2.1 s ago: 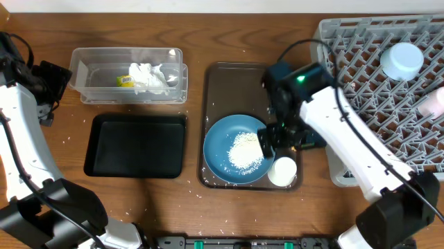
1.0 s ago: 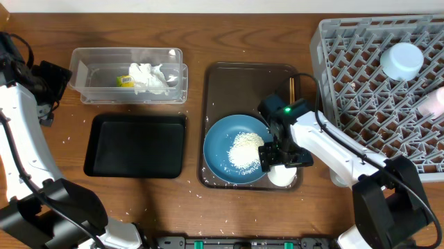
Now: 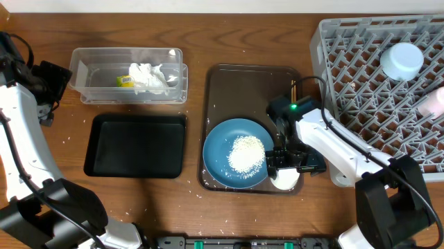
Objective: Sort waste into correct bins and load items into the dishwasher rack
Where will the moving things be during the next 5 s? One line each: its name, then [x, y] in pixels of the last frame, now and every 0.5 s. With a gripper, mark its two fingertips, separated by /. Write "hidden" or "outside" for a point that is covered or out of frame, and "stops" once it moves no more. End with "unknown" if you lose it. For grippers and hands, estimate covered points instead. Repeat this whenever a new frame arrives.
white cup: [285, 176] [285, 175] [285, 175] [285, 174] [289, 170] [314, 136] [373, 69] [399, 77] [412, 85] [406, 95] [404, 100]
right gripper: [272, 174]/[312, 171] [272, 173]/[309, 170] [272, 172]/[305, 170] [273, 172]/[302, 170] [278, 167]/[304, 165] [303, 131]/[328, 134] [366, 61]/[378, 81] [391, 70]/[405, 87] [405, 76]/[422, 92] [403, 77]/[426, 97] [373, 83]/[397, 99]

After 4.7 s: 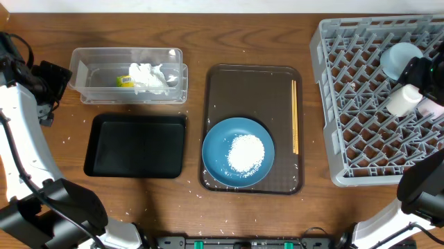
wooden chopstick: [296, 117] [296, 117] [296, 117] [296, 117] [296, 117] [307, 105] [324, 86] [341, 67] hidden hidden hidden
right gripper: [402, 77]/[427, 98] [354, 86]/[377, 100] [306, 95]/[327, 102] [286, 104]/[305, 107] [287, 109]/[301, 111] [300, 101]/[310, 102] [319, 84]/[327, 84] [338, 66]/[344, 67] [336, 65]/[342, 66] [318, 74]/[328, 75] [300, 83]/[314, 85]

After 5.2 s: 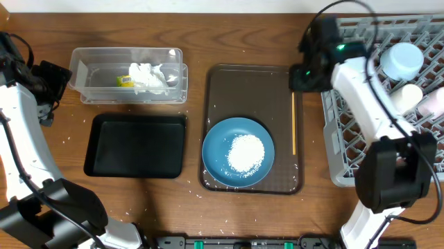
wooden chopstick: [293, 118] [293, 118] [293, 118] [293, 117] [309, 97] [341, 66] [345, 70] [335, 81] stops
left gripper: [50, 123]/[68, 75] [50, 123]/[68, 75] [50, 123]/[68, 75] [50, 123]/[68, 75] [50, 123]/[68, 75] [50, 123]/[68, 75] [50, 123]/[68, 75] [50, 123]/[68, 75] [50, 123]/[68, 75] [55, 123]/[72, 76] [68, 123]/[82, 79]
right gripper: [293, 87]/[308, 89] [290, 97]/[304, 98] [288, 107]/[299, 108] [288, 112]/[296, 113] [306, 93]/[311, 94] [339, 65]/[344, 65] [348, 63]/[357, 65] [340, 64]/[362, 72] [354, 62]/[384, 79] [387, 59]/[415, 84] [387, 59]/[418, 87]

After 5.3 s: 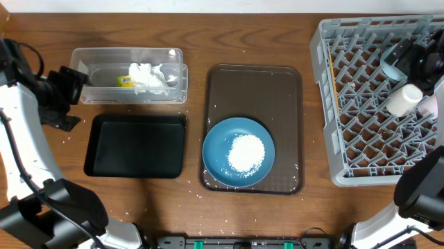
blue plate: [238, 152] [238, 152] [238, 152] [238, 152] [238, 152] [238, 152] [238, 152] [236, 153] [234, 153] [233, 142] [230, 131]
pile of white rice: [246, 154] [246, 154] [246, 154] [246, 154] [246, 154] [246, 154] [246, 154] [243, 156] [242, 156] [238, 144] [233, 131]
left gripper: [76, 122]/[88, 81] [163, 101]/[194, 84] [216, 113]/[245, 115] [251, 131]/[275, 141] [261, 142]/[282, 149] [263, 141]/[280, 147] [264, 142]/[277, 145] [265, 144]/[271, 146] [264, 144]/[269, 147] [263, 144]/[268, 146] [261, 138]/[266, 140]

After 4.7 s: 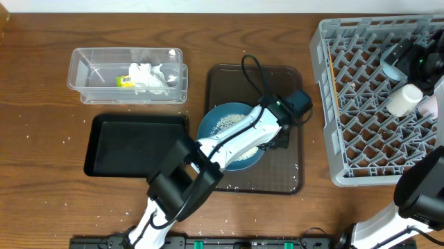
blue plate: [232, 136] [229, 127] [213, 122] [194, 119] [175, 116] [163, 114] [156, 119] [151, 124] [139, 125] [135, 123] [138, 120]
pile of white rice: [236, 138] [231, 127] [212, 126] [190, 126] [167, 126] [151, 131] [143, 138] [142, 146] [144, 149] stops
left gripper: [262, 143]/[268, 145] [260, 135]/[265, 137] [238, 123]/[244, 124] [211, 111]/[217, 110] [184, 99]/[191, 96] [164, 93]/[169, 90] [152, 97]/[158, 94] [139, 102]/[145, 98] [120, 103]/[125, 99] [115, 103]/[120, 99] [119, 102]/[125, 98]

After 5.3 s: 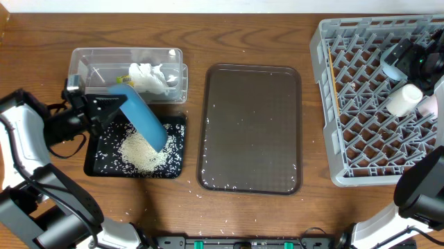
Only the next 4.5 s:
blue plate: [140, 118] [151, 116] [204, 118] [225, 114] [244, 111] [248, 106] [244, 116] stops
left gripper: [122, 102]/[128, 98] [136, 100]/[142, 95] [195, 110]/[201, 107] [231, 116]/[237, 115] [262, 123]/[268, 124] [268, 127]/[273, 129] [252, 132]/[261, 134] [182, 123]/[199, 117] [111, 114]/[137, 100] [101, 116]/[127, 99]
right gripper: [388, 59]/[420, 89] [388, 59]/[420, 89] [388, 59]/[420, 89] [388, 59]/[420, 89] [388, 59]/[420, 89] [388, 59]/[420, 89] [387, 59]/[420, 89] [385, 59]/[417, 90] [382, 59]/[413, 91] [273, 76]/[312, 83]

